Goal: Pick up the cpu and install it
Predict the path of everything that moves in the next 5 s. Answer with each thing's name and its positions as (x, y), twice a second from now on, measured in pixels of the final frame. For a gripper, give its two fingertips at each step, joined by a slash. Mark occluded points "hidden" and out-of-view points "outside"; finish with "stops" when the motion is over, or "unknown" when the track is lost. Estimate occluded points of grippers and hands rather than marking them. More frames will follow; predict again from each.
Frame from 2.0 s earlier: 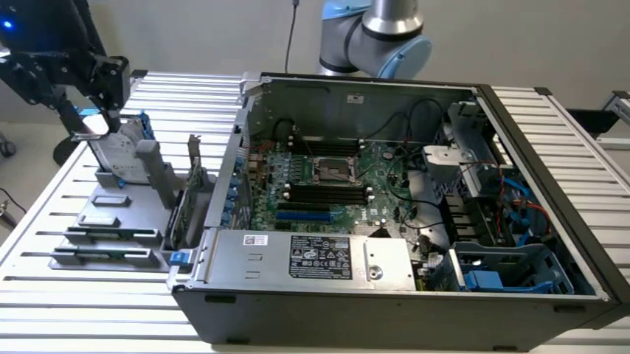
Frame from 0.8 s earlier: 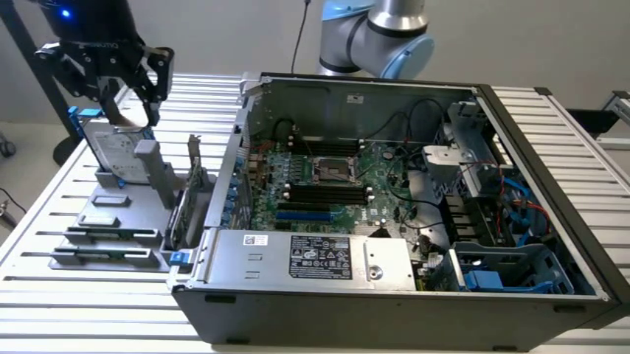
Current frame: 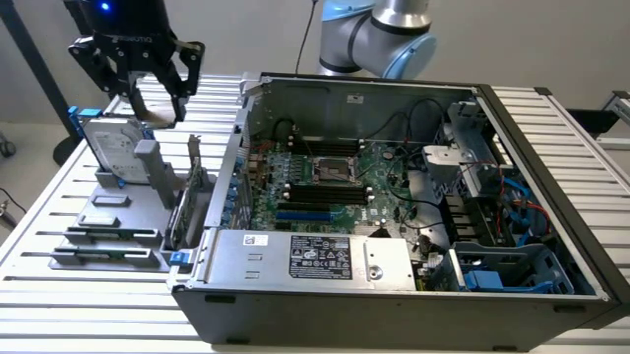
silver CPU chip: (159, 116) (176, 114) (193, 112) (211, 111) (229, 110) (247, 111) (264, 112) (281, 113) (298, 114) (313, 116) (326, 118)
gripper: (179, 118)/(145, 117) (196, 116)/(161, 114) (213, 114)/(178, 113) (230, 113)/(196, 112) (248, 111)/(214, 110) (265, 110)/(232, 109) (282, 112)/(250, 111) (298, 114)/(267, 113) (313, 116)/(283, 115) (327, 118)/(298, 117) (340, 120)/(312, 119)

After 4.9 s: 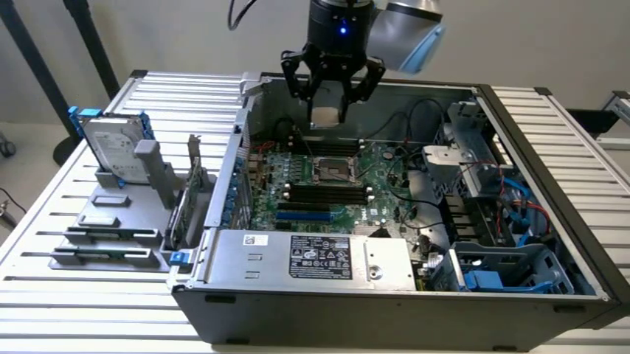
silver CPU chip: (325, 118) (330, 119) (333, 121) (335, 124) (338, 127) stops
gripper: (338, 120)/(309, 119) (344, 121)/(317, 120) (346, 123)/(319, 122) (348, 125)/(321, 124) (349, 128)/(323, 127) (354, 132)/(328, 130) stops

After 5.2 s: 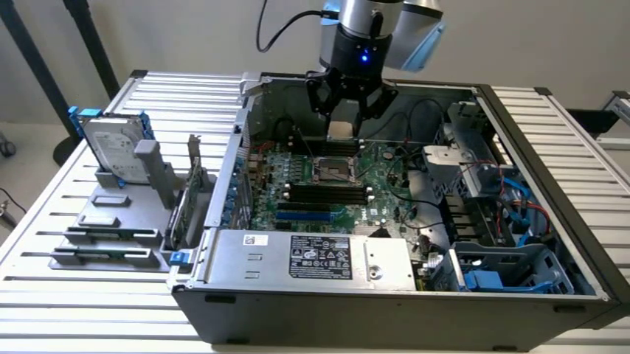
silver CPU chip: (340, 131) (339, 132) (338, 135) (338, 138) (337, 140) (337, 143) (336, 146) (336, 148) stops
gripper: (353, 134)/(327, 132) (352, 135)/(326, 132) (351, 137)/(326, 132) (351, 141)/(326, 135) (350, 145)/(326, 137) (350, 149)/(327, 140) (349, 153)/(327, 142) (348, 156)/(328, 144) (348, 158)/(329, 145) stops

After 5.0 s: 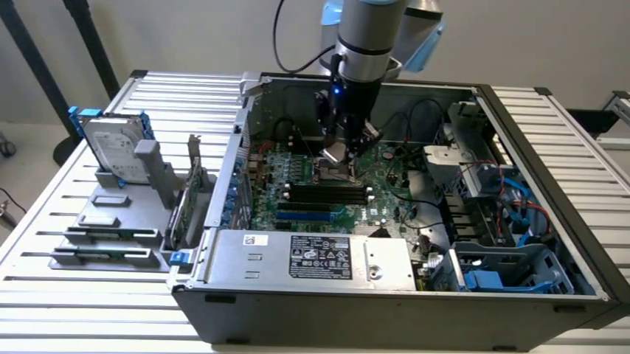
gripper: (346, 161)/(330, 147) (345, 163)/(330, 147) (343, 164)/(331, 148) (342, 165)/(331, 149) (341, 167)/(332, 149) (340, 168)/(332, 150) (339, 168)/(333, 151) stops

